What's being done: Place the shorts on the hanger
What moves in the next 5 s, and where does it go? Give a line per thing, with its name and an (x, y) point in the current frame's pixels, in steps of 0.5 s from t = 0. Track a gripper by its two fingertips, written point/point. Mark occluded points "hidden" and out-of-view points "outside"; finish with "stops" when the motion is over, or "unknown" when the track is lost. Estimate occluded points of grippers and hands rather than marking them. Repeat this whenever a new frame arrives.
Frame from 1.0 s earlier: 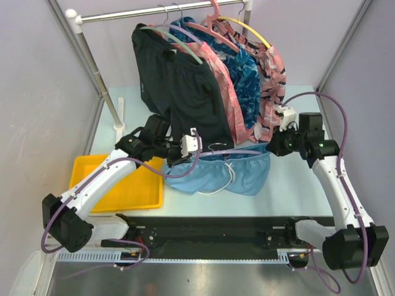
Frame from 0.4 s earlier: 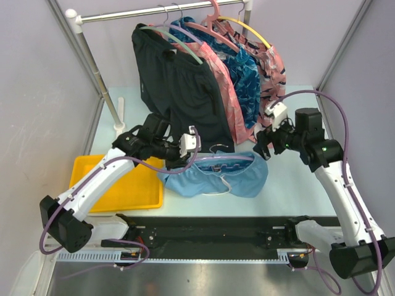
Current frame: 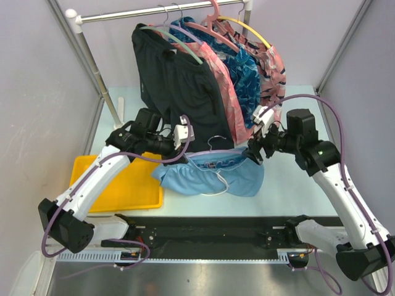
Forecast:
light blue shorts: (210, 174) (209, 175) (208, 178) (214, 176) (215, 177) (214, 177) (208, 178) (200, 184) (191, 188) (184, 168) (166, 138)
lilac hanger: (213, 150) (213, 152) (217, 157) (221, 155) (225, 156) (222, 157) (215, 159) (204, 165) (194, 164) (178, 136) (146, 86)
robot's left gripper: (188, 159)/(188, 161) (191, 158)/(192, 160) (191, 159)/(191, 162) (198, 140)/(200, 156) (199, 156)/(199, 160) (189, 152)/(190, 167) (192, 160)/(192, 174) (183, 188)/(183, 191) (178, 197)/(178, 197) (170, 171)/(170, 171) (155, 108)/(155, 108)
robot's right gripper: (242, 153)/(253, 136) (214, 162)/(216, 150) (214, 158)/(214, 157) (219, 155)/(219, 154) (223, 157)/(223, 156) (222, 157)/(222, 156) (211, 158)/(211, 157) (199, 165)/(199, 164) (186, 170)/(184, 164) (186, 155)/(186, 129) (209, 123)/(224, 97)

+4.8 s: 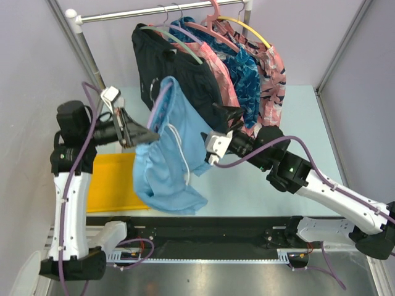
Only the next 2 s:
light blue shorts: (172, 147) (156, 124) (153, 100) (157, 96) (163, 95)
lilac hanger: (158, 102) (127, 60) (130, 37) (138, 33) (143, 35)
robot's left gripper: (159, 135)/(159, 135) (147, 77)/(147, 77) (152, 43)/(153, 42) (164, 47)/(164, 46) (154, 61)/(157, 47)
robot's right gripper: (201, 132)/(212, 105) (218, 116)/(237, 92) (225, 113)/(245, 89) (229, 114)/(249, 90) (231, 116)/(252, 92)

